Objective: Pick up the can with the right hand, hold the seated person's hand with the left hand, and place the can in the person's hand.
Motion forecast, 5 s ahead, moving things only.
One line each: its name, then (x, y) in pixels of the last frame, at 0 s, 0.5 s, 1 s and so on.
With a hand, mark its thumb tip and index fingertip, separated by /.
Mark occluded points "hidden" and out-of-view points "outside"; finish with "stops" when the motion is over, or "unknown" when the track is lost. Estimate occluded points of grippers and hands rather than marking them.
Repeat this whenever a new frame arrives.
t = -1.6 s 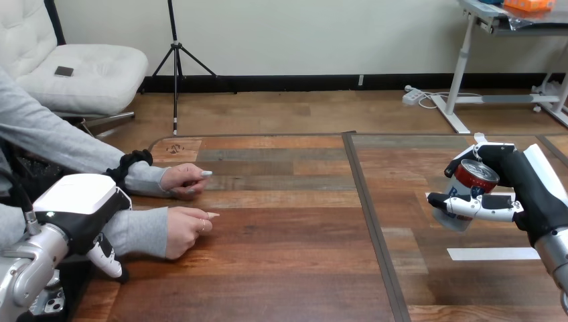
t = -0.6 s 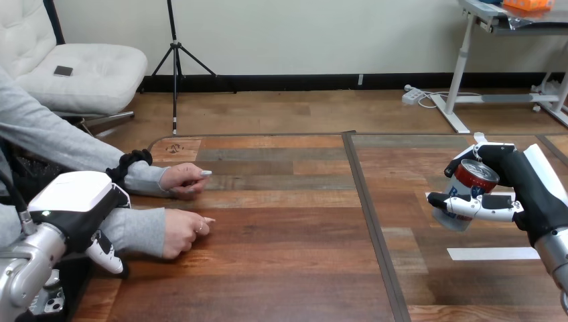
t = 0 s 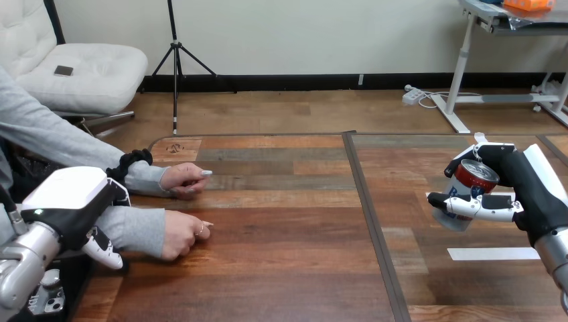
left robot hand: (123, 268)/(126, 200) (127, 259)/(128, 196) (131, 251)/(129, 192) (135, 243)/(131, 188) (137, 239)/(133, 184) (140, 237)/(135, 181) (144, 237)/(138, 181) (150, 234)/(143, 179) (162, 231)/(151, 177) (173, 231)/(163, 178) (185, 231)/(174, 178)
human hand on the right: (212, 224)/(206, 236) (214, 217)/(212, 227) (217, 210)/(219, 219) (219, 203)/(224, 212) (222, 200)/(227, 209) (225, 198)/(231, 207) (232, 198)/(235, 207) (237, 194)/(243, 205) (248, 189)/(260, 205) (258, 189)/(278, 208) (269, 189)/(292, 207)

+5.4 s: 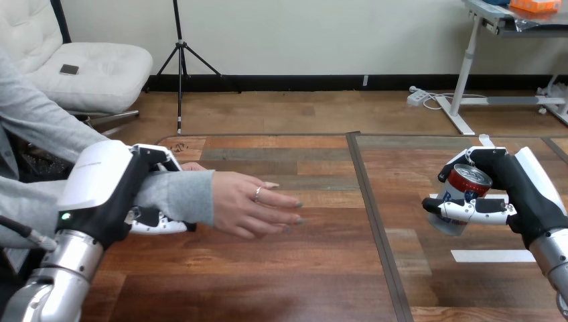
red and silver drink can: (460, 199) (459, 200) (458, 200) (454, 197) (437, 198) (417, 196) (396, 192) (375, 187) (355, 179) (341, 173) (328, 174)
left robot hand: (195, 228)/(183, 177) (207, 225)/(195, 175) (217, 224)/(204, 175) (225, 222)/(213, 174) (231, 220)/(218, 172) stops
right robot hand: (423, 203)/(440, 180) (422, 204)/(439, 181) (422, 204)/(438, 181) (418, 200)/(435, 177) (402, 203)/(418, 178) (383, 201)/(398, 176) (363, 198)/(376, 172) (343, 194)/(355, 168) (323, 188)/(334, 161) (308, 182)/(319, 156) (297, 185)/(305, 158)
human hand on the right: (279, 185)/(302, 205) (290, 181)/(314, 202) (297, 181)/(323, 199) (306, 181)/(332, 198) (313, 175)/(339, 196) (314, 173)/(343, 199) (313, 173)/(346, 203) (311, 173)/(349, 208) (308, 173)/(348, 209) (307, 168)/(341, 207) (306, 167)/(338, 206)

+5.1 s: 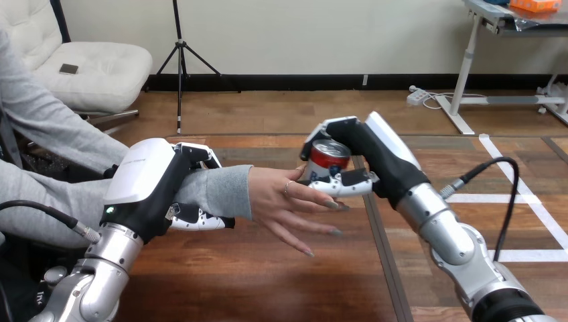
red and silver drink can: (326, 174) (316, 166) (312, 159) stops
right robot hand: (295, 185)/(303, 158) (286, 179)/(293, 151) (281, 173)/(288, 145) (279, 170)/(286, 141) (277, 169)/(286, 140) (277, 168)/(286, 139) (277, 166)/(286, 139) (279, 165)/(286, 138) (279, 165)/(286, 137) (281, 155)/(285, 137) (282, 143)/(285, 136)
human hand on the right: (306, 166)/(337, 205) (303, 165)/(337, 201) (300, 160)/(330, 197) (298, 156)/(328, 196) stops

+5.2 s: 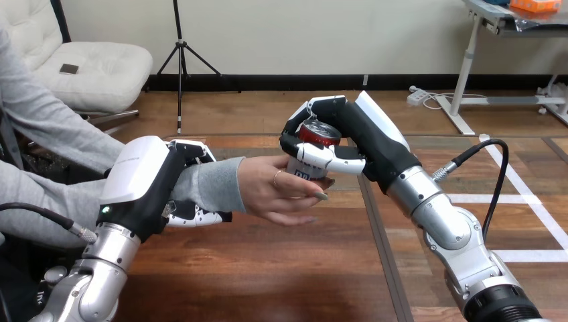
red and silver drink can: (311, 157) (311, 157) (310, 157) (308, 157) (306, 156) (302, 153) (301, 148) (302, 145) (303, 148) stops
right robot hand: (282, 138)/(285, 136) (286, 130)/(284, 137) (288, 126)/(283, 137) (295, 127)/(281, 136) (305, 125)/(278, 126) (315, 120)/(280, 107) (321, 113)/(290, 86) (328, 97)/(297, 72) (345, 74)/(310, 54) (370, 54)/(332, 30) (387, 43)/(347, 17)
human hand on the right: (296, 156)/(328, 197) (296, 156)/(328, 195) (296, 156)/(328, 191) (294, 156)/(329, 188) (292, 155)/(330, 184) (288, 150)/(331, 177) (285, 139)/(332, 169) (284, 134)/(332, 165) (286, 142)/(333, 166) stops

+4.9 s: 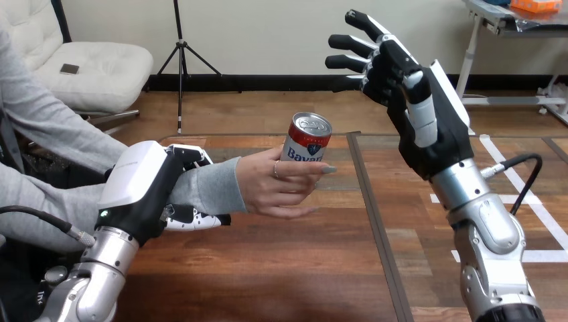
red and silver drink can: (304, 149) (305, 149) (306, 149) (308, 149) (307, 146) (304, 152) (295, 170) (275, 195) (251, 217) (234, 224) (229, 223)
left robot hand: (230, 220)/(214, 172) (237, 218)/(217, 161) (243, 216)/(221, 150) (250, 214)/(225, 140) (256, 210)/(230, 138) (256, 202)/(230, 136) (244, 186)/(225, 131) (220, 166)/(215, 110) (202, 169)/(203, 102) (185, 185)/(193, 111) (176, 202)/(191, 128)
right robot hand: (387, 43)/(347, 16) (389, 46)/(349, 21) (392, 50)/(352, 25) (394, 53)/(354, 30) (396, 54)/(355, 32) (398, 55)/(356, 34) (401, 60)/(359, 37) (408, 79)/(366, 54) (412, 107)/(371, 81) (436, 148)/(374, 103) (455, 175)/(377, 117)
human hand on the right: (288, 144)/(335, 169) (290, 146)/(334, 165) (292, 147)/(333, 160) (294, 149)/(333, 156) (292, 146)/(331, 154) (289, 150)/(328, 161) (281, 165)/(318, 181) (262, 189)/(298, 206) (237, 208)/(272, 228) (221, 216)/(254, 234) (216, 218)/(248, 233)

